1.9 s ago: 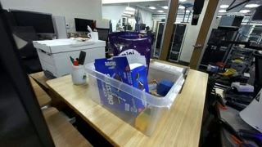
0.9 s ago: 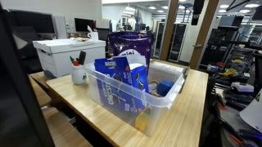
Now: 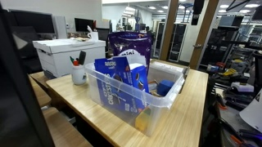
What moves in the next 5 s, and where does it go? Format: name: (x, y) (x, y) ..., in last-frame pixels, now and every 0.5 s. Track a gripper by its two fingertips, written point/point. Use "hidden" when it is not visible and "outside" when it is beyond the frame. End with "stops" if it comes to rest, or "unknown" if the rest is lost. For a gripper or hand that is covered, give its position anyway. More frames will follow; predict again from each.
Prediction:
gripper: (194, 24)/(194, 25) (194, 24)/(194, 25) (190, 23)/(191, 26) (177, 35)/(180, 37) (153, 41)/(154, 45) (141, 42)/(139, 46) (139, 44)/(136, 49) (139, 49)/(137, 55) (139, 53)/(137, 59) (140, 56)/(139, 58) (140, 55)/(140, 55)

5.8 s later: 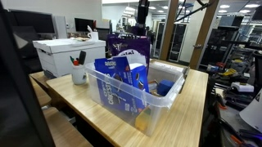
gripper: (140, 34)/(140, 34) (142, 36)/(142, 36) (143, 34)/(142, 36) (145, 36)/(144, 40) (148, 44)/(148, 50) (142, 47)/(141, 52) (138, 51)/(137, 56) (138, 53)/(137, 55) (138, 54)/(138, 54) (138, 54)/(138, 54) (135, 49)/(135, 50)

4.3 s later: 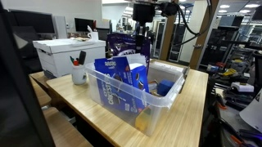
gripper: (138, 54)/(138, 55) (136, 51)/(136, 51) (136, 48)/(136, 49) (136, 44)/(136, 44) (138, 45)/(138, 46) (140, 46)/(140, 49) (144, 48)/(144, 54) (144, 53)/(145, 56) (141, 53)/(141, 54) (141, 54)/(141, 54) (137, 45)/(137, 46)

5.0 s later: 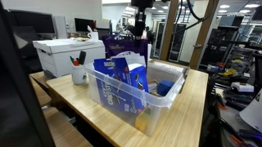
gripper: (137, 45)/(137, 46) (136, 39)/(136, 39) (134, 23)/(134, 23) (140, 24)/(140, 25) (141, 24)/(141, 26) (141, 25)/(141, 25) (141, 26)/(141, 26) (140, 28)/(141, 30) (139, 34)/(141, 38) (139, 38)/(141, 43) (141, 44)/(143, 49)

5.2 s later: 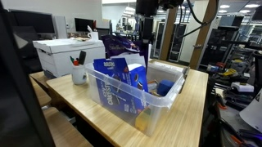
gripper: (141, 45)/(144, 50) (141, 46)/(144, 51) (143, 49)/(146, 55) (140, 50)/(143, 55) (139, 51)/(142, 57) (140, 55)/(141, 58) (140, 57)/(141, 57) (141, 57)/(141, 57) (141, 56)/(141, 57) (138, 49)/(139, 50) (136, 41)/(136, 41)

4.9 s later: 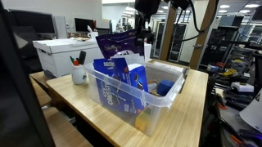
gripper: (136, 44)/(137, 44) (131, 29)/(131, 30) (128, 21)/(128, 21) (123, 9)/(123, 10) (122, 9)/(122, 10) (122, 18)/(123, 20) (120, 24)/(121, 27) (116, 41)/(116, 47) (109, 51)/(108, 59) (105, 53)/(104, 59) (110, 56)/(110, 59)

